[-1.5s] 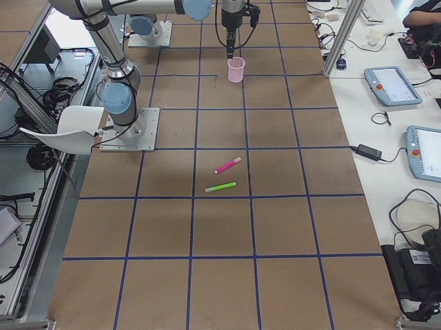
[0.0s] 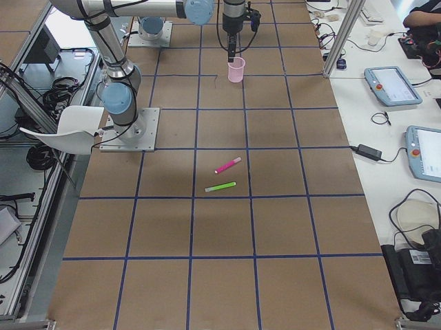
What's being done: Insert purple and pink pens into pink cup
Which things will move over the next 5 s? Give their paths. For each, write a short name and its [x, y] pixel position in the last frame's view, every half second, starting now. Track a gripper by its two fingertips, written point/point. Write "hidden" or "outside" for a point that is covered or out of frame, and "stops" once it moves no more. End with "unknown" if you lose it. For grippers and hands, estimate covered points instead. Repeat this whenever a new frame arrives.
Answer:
pink pen: [228, 165] [228, 165] [228, 165] [228, 165] [228, 165] [228, 165] [228, 165] [228, 165] [229, 159] [236, 131] [246, 91]
left gripper: [231, 62]/[231, 56] [233, 96]/[230, 90] [235, 130]/[230, 123] [234, 154]/[227, 146] [231, 168]/[223, 160] [228, 173]/[221, 166] [225, 172]/[221, 167] [223, 172]/[220, 167] [223, 166]/[220, 163] [232, 136]/[229, 133] [246, 94]/[243, 92]

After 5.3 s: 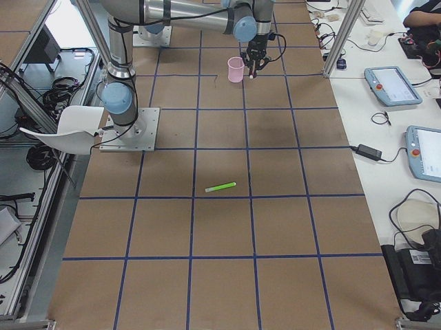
pink pen: [252, 69] [245, 67] [239, 64] [236, 65] [235, 70] stops
left gripper: [254, 70]/[250, 69] [248, 65]/[244, 65] [241, 60]/[237, 60] [240, 58]/[233, 58] [242, 57]/[229, 57] [252, 60]/[237, 56] [259, 63]/[245, 55] [250, 65]/[243, 57] [243, 66]/[241, 59] [238, 68]/[239, 62] [236, 67]/[237, 61]

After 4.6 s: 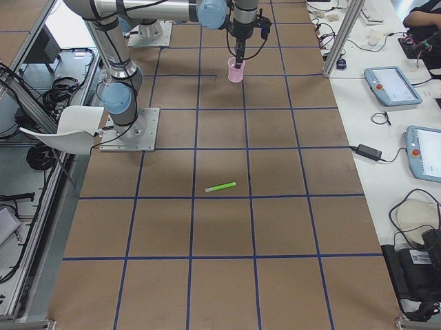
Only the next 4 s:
purple pen: hidden hidden hidden [242, 54] [238, 63] [238, 66] stops

